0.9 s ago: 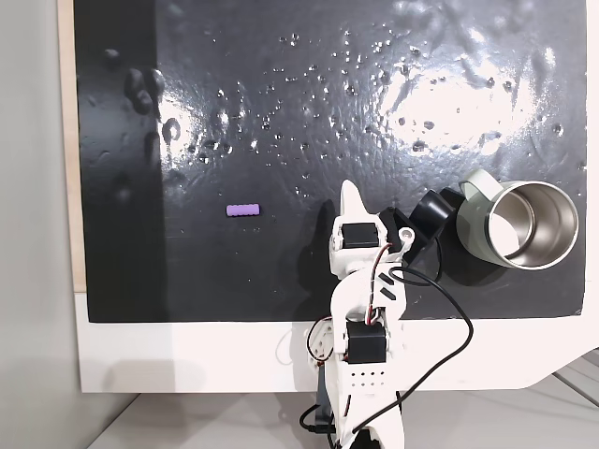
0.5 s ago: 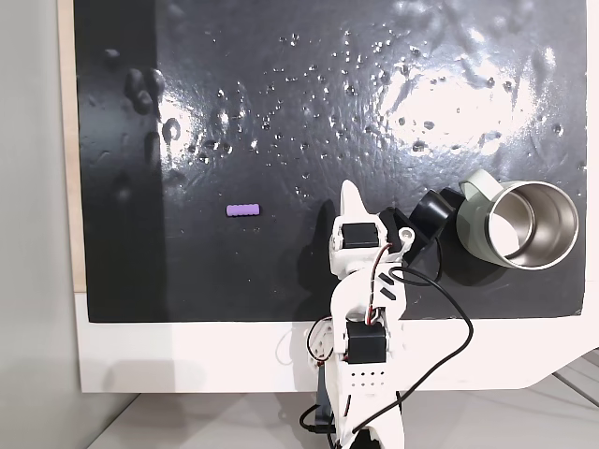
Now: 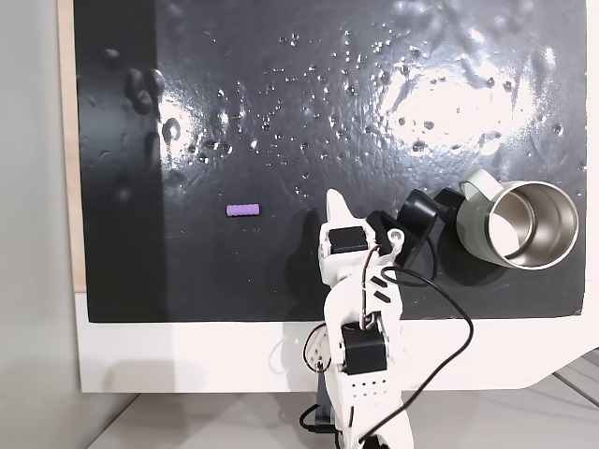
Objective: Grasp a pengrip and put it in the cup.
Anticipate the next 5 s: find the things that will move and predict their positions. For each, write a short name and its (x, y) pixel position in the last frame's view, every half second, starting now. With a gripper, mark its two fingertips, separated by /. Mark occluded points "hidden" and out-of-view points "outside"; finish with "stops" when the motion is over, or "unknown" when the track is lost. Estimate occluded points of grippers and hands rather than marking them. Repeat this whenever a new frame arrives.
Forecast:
purple pengrip: (242, 210) (242, 210) hidden hidden hidden hidden hidden hidden hidden (383, 191) (489, 230)
gripper: (339, 194)/(339, 194) (292, 223)/(292, 219) (256, 204)/(260, 169) (250, 221)/(252, 190) (247, 218)/(249, 189) (253, 223)/(256, 195) (248, 216)/(248, 214) (224, 183)/(224, 181) (257, 163)/(257, 161) (401, 192)/(401, 190) (513, 246)/(514, 244)

